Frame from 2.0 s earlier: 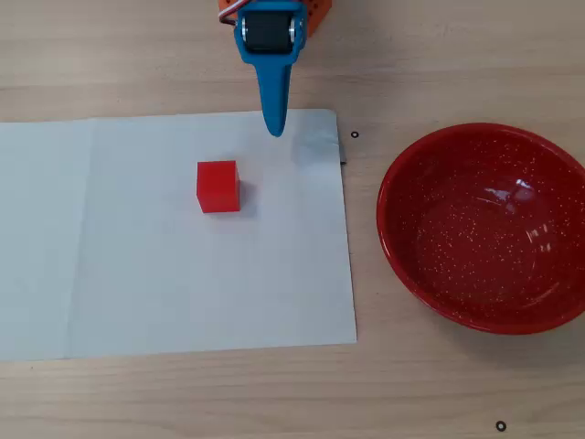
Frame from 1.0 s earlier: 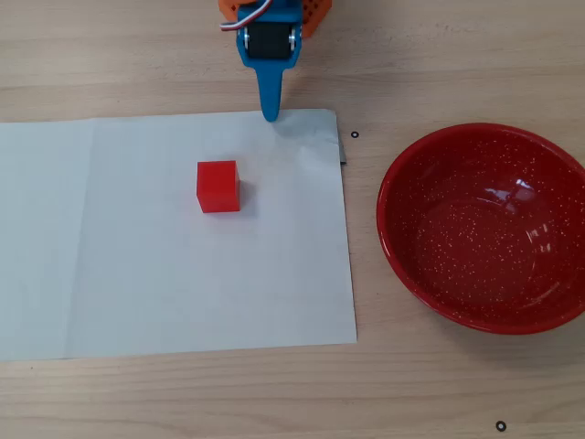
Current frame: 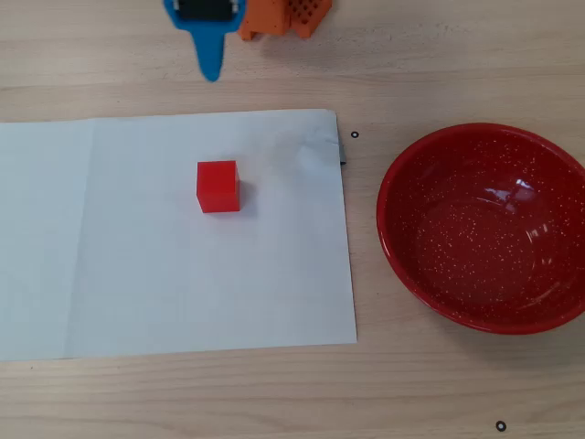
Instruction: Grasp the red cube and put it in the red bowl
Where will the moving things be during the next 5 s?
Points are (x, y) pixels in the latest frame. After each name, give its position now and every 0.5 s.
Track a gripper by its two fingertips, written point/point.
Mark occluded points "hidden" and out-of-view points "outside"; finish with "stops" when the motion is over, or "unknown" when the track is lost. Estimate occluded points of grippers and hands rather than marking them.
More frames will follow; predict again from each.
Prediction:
red cube: (218, 187) (218, 187) (218, 187) (218, 187) (218, 187) (218, 187) (218, 187) (218, 187) (218, 187) (200, 167) (282, 160)
blue gripper: (211, 80)/(212, 76) (199, 158)/(204, 117) (196, 203)/(203, 126) (202, 228)/(207, 137) (226, 247)/(222, 150) (219, 261)/(219, 157) (219, 262)/(219, 165) (222, 238)/(218, 170) (221, 214)/(218, 171) (205, 198)/(202, 152) (292, 195)/(279, 140)

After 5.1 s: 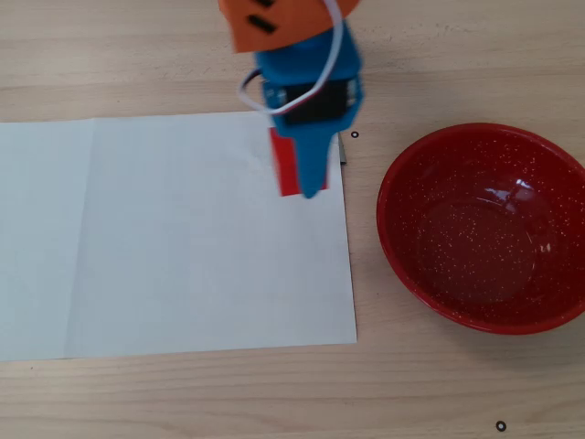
red cube: (298, 158) (386, 209) (473, 259) (507, 277) stops
blue gripper: (310, 195)/(294, 137) (407, 209)/(366, 151) (503, 224)/(438, 165) (503, 176)/(463, 144) (438, 123)/(434, 118) (373, 124)/(370, 120) (308, 126)/(307, 122) (277, 135)/(277, 131) stops

